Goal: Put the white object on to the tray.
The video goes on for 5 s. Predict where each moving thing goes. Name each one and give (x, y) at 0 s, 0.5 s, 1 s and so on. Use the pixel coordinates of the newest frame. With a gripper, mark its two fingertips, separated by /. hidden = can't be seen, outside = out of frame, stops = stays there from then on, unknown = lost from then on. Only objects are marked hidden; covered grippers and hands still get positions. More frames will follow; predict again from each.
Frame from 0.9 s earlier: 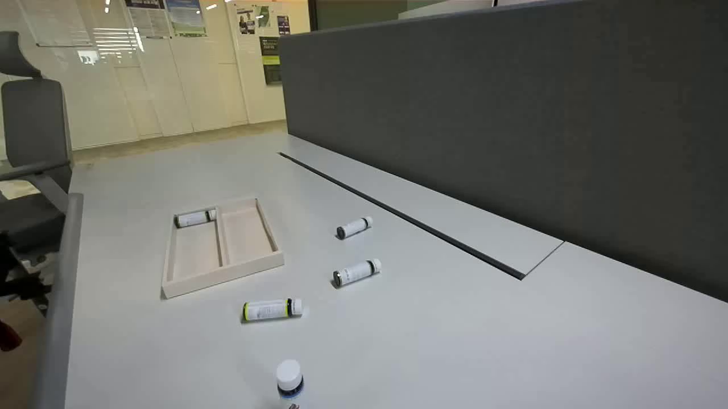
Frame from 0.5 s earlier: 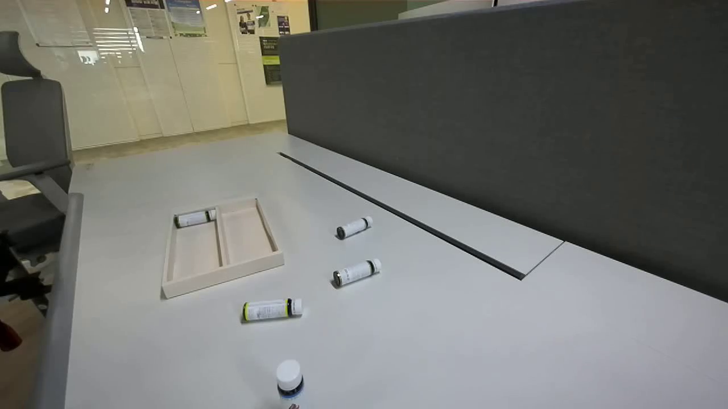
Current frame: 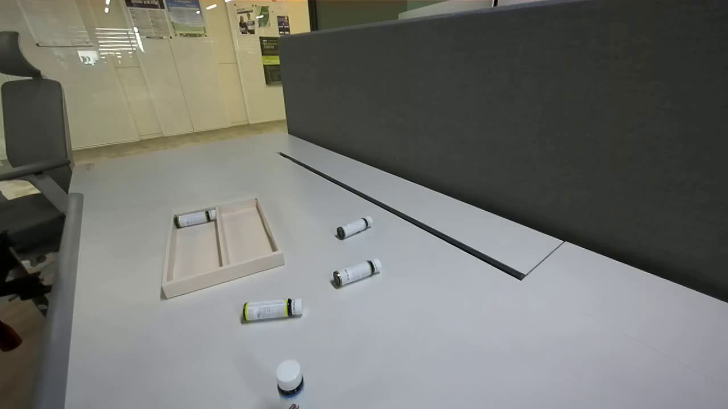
white bottle with yellow-green trim: (272, 309) (272, 309) (272, 309) (272, 309) (272, 309) (272, 309) (272, 309) (272, 309) (254, 273) (232, 228) (204, 187)
robot gripper: outside (171, 45)/(167, 40) (200, 114)/(204, 107) (210, 167)/(217, 151) (217, 217)/(226, 190) (235, 252)/(241, 225) (257, 281)/(259, 258) (279, 310)/(276, 292) (266, 279)/(263, 264) (243, 232)/(241, 220) (215, 191)/(215, 181)

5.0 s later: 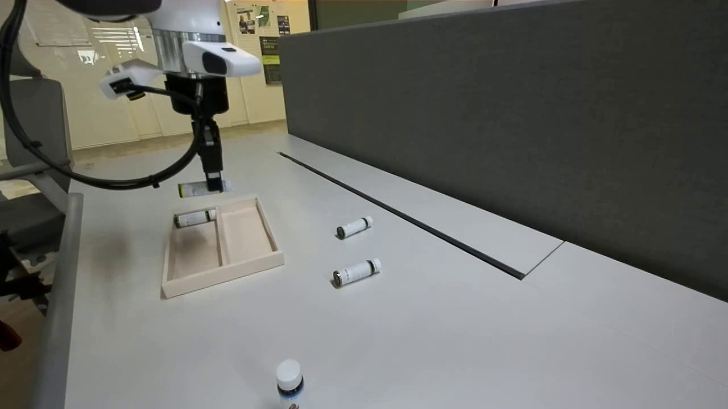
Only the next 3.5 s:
white bottle with yellow-green trim: (204, 187) (196, 185) (205, 188) (223, 188) (234, 200) (237, 201) stops
robot gripper: (215, 191)/(215, 181) (208, 187)/(208, 178) (216, 190)/(216, 181) (234, 190)/(233, 181) (243, 203)/(241, 193) (245, 203)/(243, 195) (245, 202)/(243, 194) (251, 200)/(247, 188)

